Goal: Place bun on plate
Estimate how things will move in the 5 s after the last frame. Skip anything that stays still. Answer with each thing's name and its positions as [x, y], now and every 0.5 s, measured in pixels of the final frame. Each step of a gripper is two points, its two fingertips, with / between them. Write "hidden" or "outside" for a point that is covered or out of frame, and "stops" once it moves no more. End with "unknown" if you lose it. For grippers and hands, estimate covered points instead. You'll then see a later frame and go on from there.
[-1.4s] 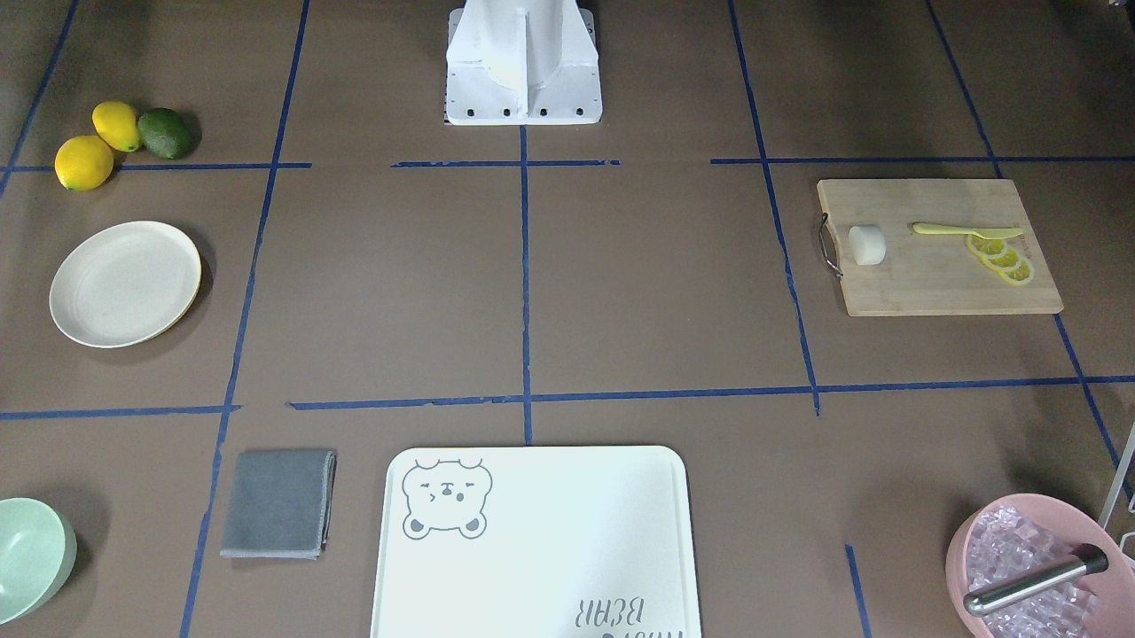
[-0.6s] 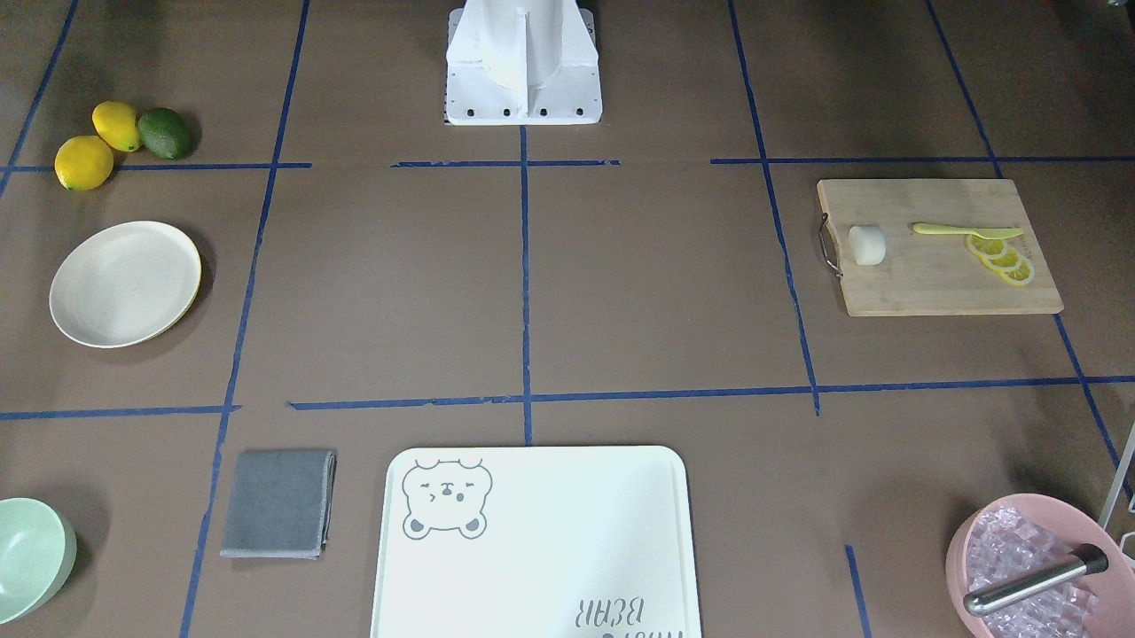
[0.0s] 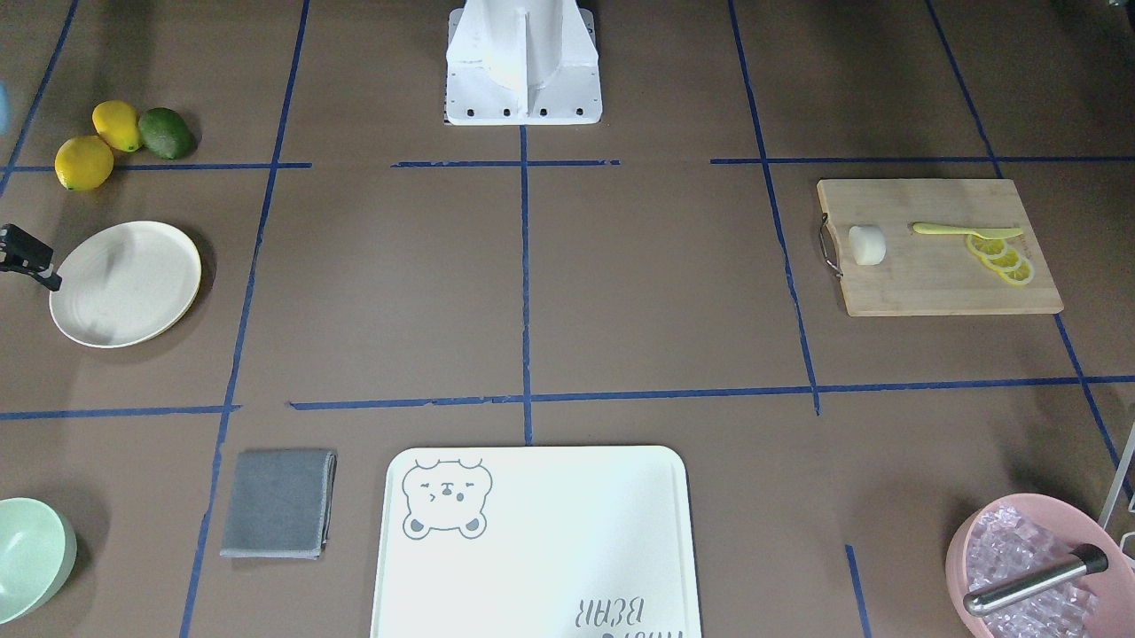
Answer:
round white plate: [124, 284] [132, 282] [139, 280] [175, 280] [309, 289] [443, 297] [507, 296] [541, 291] stops
robot's right gripper: [51, 284]/outside [87, 285]/[30, 295] [74, 290]/[59, 292] [101, 295]/[96, 296] [213, 322]/[210, 323] [385, 312]/[383, 313] [464, 293]/[462, 294] [478, 289]/[460, 292] [446, 312]/[391, 314] [301, 340]/[232, 344] [70, 321]/outside

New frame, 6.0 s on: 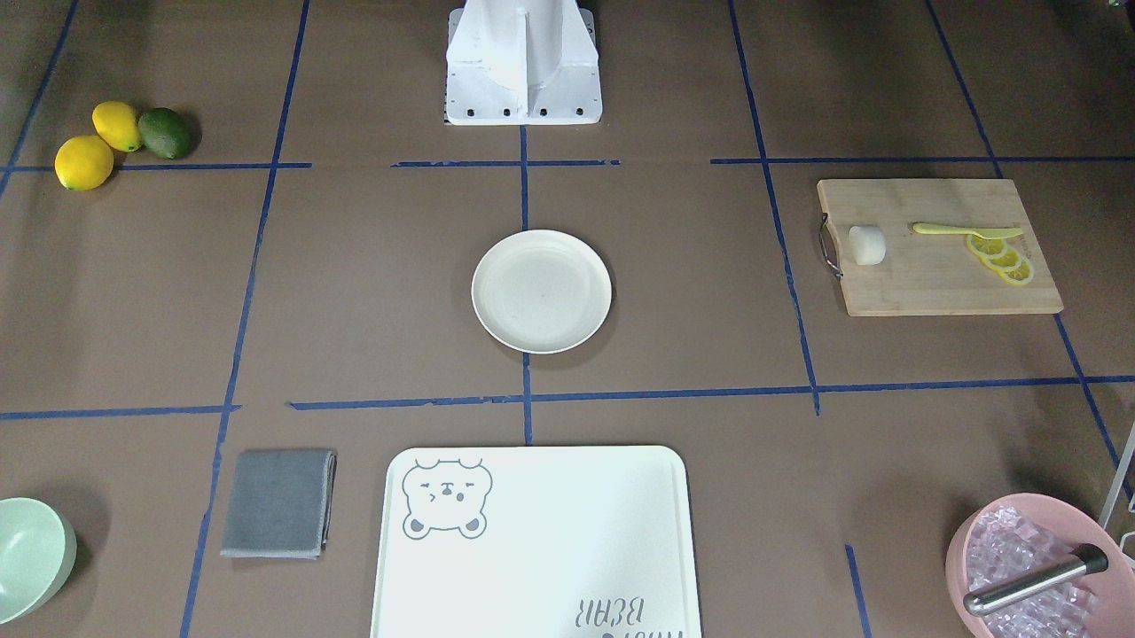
small white bun: [865, 245] [865, 245] [865, 245] [865, 245] [865, 245] [867, 245] [857, 248] [782, 255] [708, 263] [635, 271] [564, 279]
robot's left gripper: outside outside [1071, 277]/[1008, 262] [942, 257]/[884, 255] [903, 247]/[846, 248] [886, 249]/[848, 249] [872, 247]/[850, 247] [819, 237]/[794, 237] [686, 265]/[661, 267] [563, 285]/[539, 288] [540, 282]/[510, 286]

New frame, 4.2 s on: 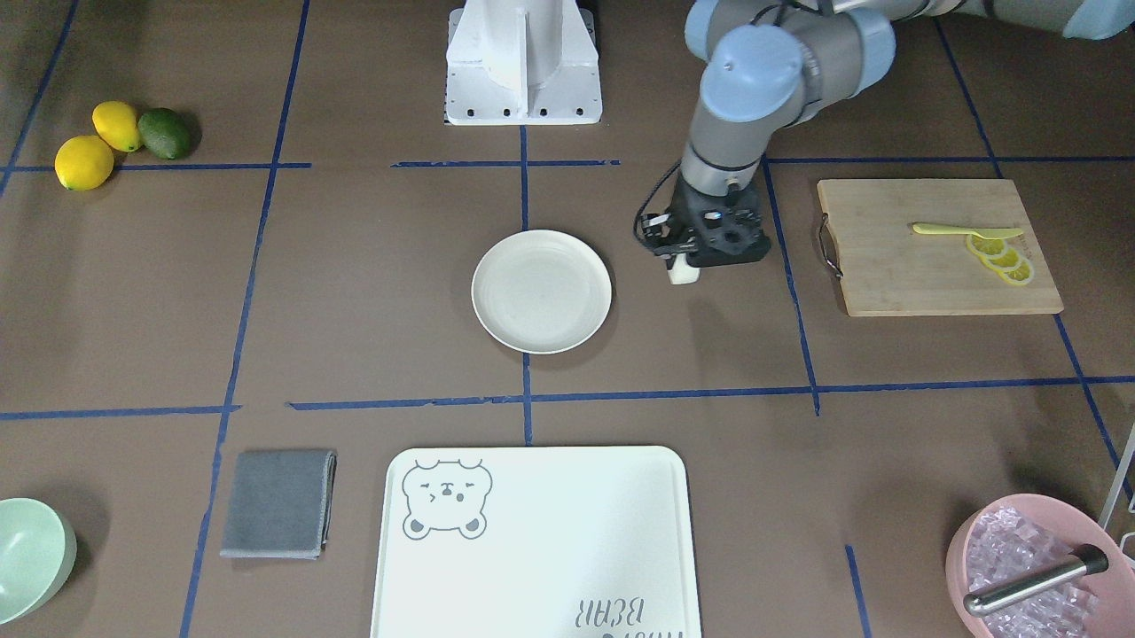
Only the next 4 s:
small white bun: [683, 266] [612, 274] [541, 282] [525, 284] stops
robot's left gripper: [637, 273]/[613, 276] [545, 286]/[522, 289] [549, 280]/[505, 285] [657, 259]/[592, 258] [936, 246]/[860, 229] outside/[1097, 216] outside stops

